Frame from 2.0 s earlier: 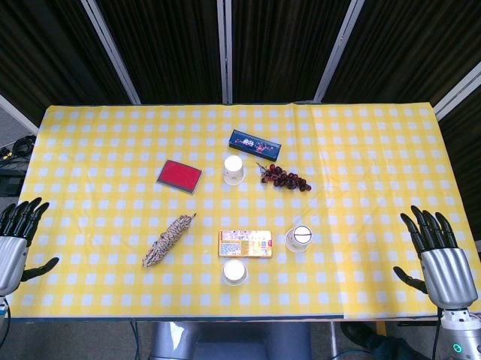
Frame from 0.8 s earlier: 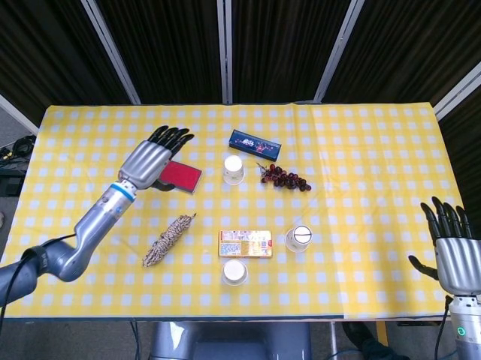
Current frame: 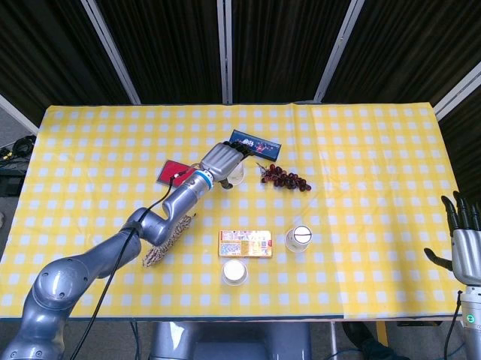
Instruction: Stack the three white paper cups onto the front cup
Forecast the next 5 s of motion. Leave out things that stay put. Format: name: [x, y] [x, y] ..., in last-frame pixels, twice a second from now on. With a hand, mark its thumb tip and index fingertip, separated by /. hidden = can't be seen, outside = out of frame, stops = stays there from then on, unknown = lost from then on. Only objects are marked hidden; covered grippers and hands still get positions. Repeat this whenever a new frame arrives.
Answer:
white paper cup: [234, 170] [233, 173] [234, 172] [234, 168] [221, 195] [216, 252] [224, 268] [231, 270] [234, 272] stops
left robot hand: [232, 186]/[252, 152] [234, 184]/[247, 163] [237, 182]/[246, 164] [236, 178]/[247, 160] [219, 207]/[232, 190] [210, 263]/[228, 250] [217, 279]/[235, 268] [224, 280]/[242, 269] [227, 283]/[252, 270] [215, 269]/[258, 239] [174, 239]/[198, 194]
right robot hand: [425, 249]/[442, 196] [427, 248]/[445, 196] [427, 249]/[444, 197] [425, 250]/[443, 197] [419, 251]/[435, 199] [418, 253]/[433, 200] [420, 253]/[435, 200] [421, 253]/[438, 199] [422, 252]/[439, 199] [420, 253]/[436, 200] [413, 256]/[426, 203]

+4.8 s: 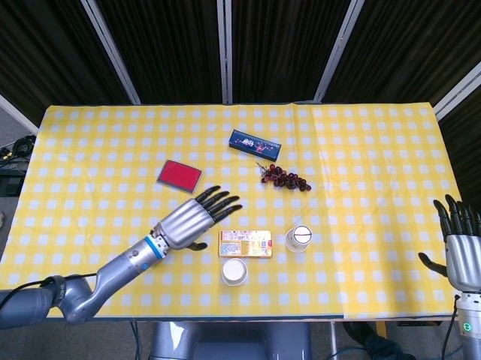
white paper cup with black line: [298, 238] [298, 238] [298, 238] [298, 238] [298, 238] [300, 241] [293, 241] [270, 267] [246, 272] [234, 271] [234, 271]
left robot hand: [207, 245]/[242, 206] [124, 229]/[132, 176] [84, 238]/[83, 183] [74, 236]/[71, 181] [77, 238]/[76, 182] [80, 238]/[79, 183] [80, 238]/[80, 183] [80, 239]/[79, 184] stops
right robot hand: [419, 254]/[434, 200] [404, 259]/[413, 206] [356, 259]/[345, 208] [317, 256]/[294, 215] [306, 257]/[280, 221] [307, 247]/[293, 229] [301, 249]/[287, 231] [281, 274]/[262, 258] [254, 279]/[232, 266] [242, 279]/[218, 268] [249, 269]/[225, 254]

